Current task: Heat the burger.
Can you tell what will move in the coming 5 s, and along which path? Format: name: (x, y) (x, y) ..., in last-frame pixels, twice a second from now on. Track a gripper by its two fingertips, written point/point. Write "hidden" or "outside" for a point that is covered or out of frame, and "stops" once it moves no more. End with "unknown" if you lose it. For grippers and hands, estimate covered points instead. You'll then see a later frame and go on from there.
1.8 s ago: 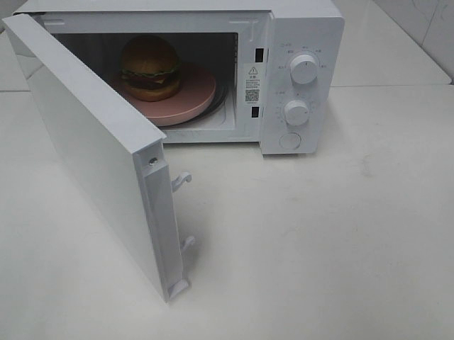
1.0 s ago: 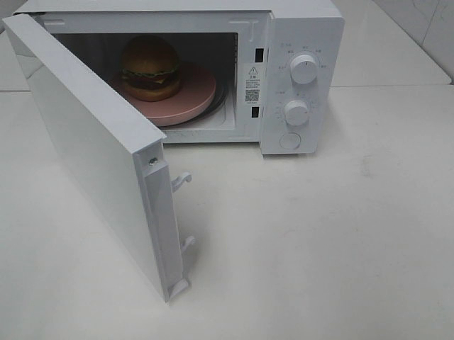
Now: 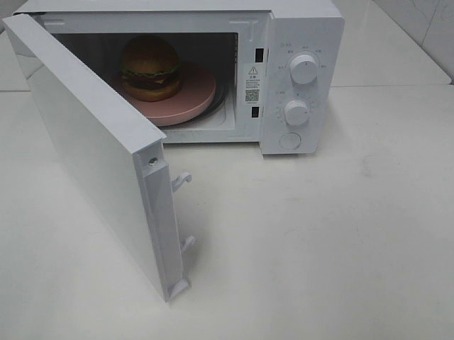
white microwave door: (97, 149) (97, 149) (97, 149) (97, 149) (97, 149) (97, 149) (97, 149) (97, 149) (97, 149) (113, 137) (135, 117)
left gripper: outside outside outside outside outside outside outside outside (65, 132)/(61, 127) (88, 124)/(84, 119) (128, 104)/(122, 100)

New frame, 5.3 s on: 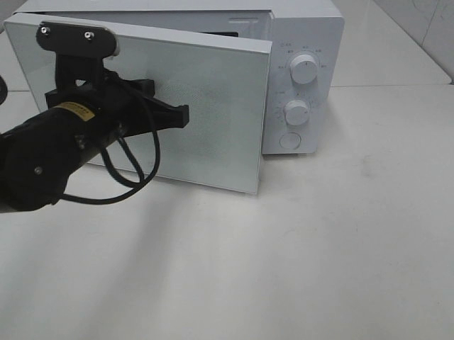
white microwave door: (143, 103) (146, 91) (147, 89) stops
left gripper: (152, 87)/(146, 84) (182, 72)/(175, 69) (193, 76)/(187, 74) (195, 87)/(189, 85) (173, 120)/(170, 114) (139, 161)/(141, 152) (118, 186)/(123, 174) outside outside outside outside

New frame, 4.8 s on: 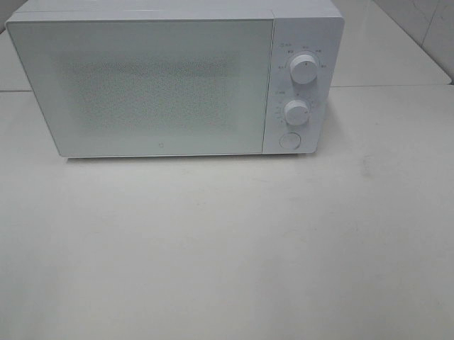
right gripper: outside outside outside outside outside outside (436, 74)/(453, 75) (407, 96)/(446, 96) (346, 120)/(406, 120) (310, 123)/(371, 125) (294, 117)/(352, 119)

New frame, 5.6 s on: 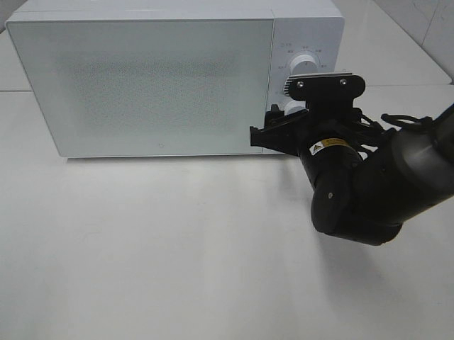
right gripper: (275, 110)/(330, 112) (272, 109)/(324, 110) (270, 111)/(321, 113) (274, 112)/(319, 114) (277, 111)/(315, 114) (281, 110)/(312, 115) (284, 108)/(309, 117) (287, 104)/(306, 121) (292, 103)/(301, 123) (296, 101)/(297, 125) (300, 101)/(293, 125)

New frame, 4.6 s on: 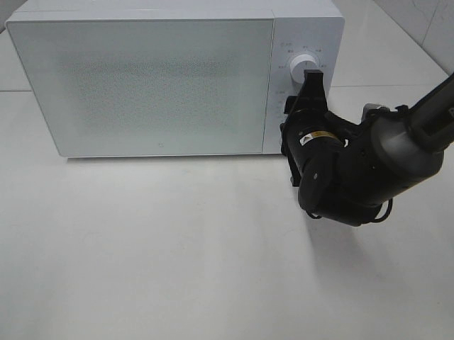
right gripper: (297, 101)/(296, 125) (300, 101)/(293, 125) (301, 101)/(292, 125) (303, 95)/(298, 134) (300, 106)/(298, 151) (291, 141)/(292, 181) (291, 168)/(293, 205) (328, 169)/(334, 194) (368, 187)/(397, 159) outside outside

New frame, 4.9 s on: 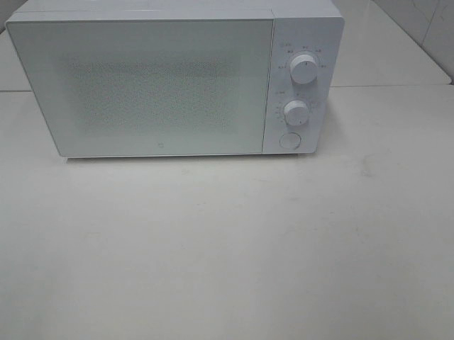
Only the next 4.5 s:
right gripper: outside outside outside outside outside outside outside (362, 130)/(370, 129) (310, 141)/(317, 142) (287, 145)/(294, 145)

